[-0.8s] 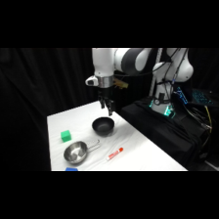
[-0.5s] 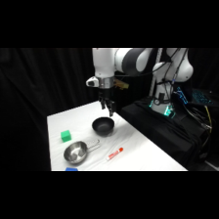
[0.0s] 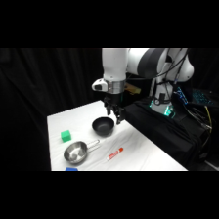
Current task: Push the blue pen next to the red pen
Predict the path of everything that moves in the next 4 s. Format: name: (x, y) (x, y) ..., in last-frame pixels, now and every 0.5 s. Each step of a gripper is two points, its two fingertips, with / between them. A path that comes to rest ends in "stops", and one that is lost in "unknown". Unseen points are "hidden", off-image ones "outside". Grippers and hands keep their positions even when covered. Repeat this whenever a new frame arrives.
red pen: (115, 154) (115, 154) (115, 154) hidden (115, 154) (115, 154) hidden hidden (111, 149)
black robot gripper: (108, 115)/(118, 124) (113, 132)/(124, 145) (116, 144)/(129, 160) outside outside outside outside outside (113, 144)/(120, 156)

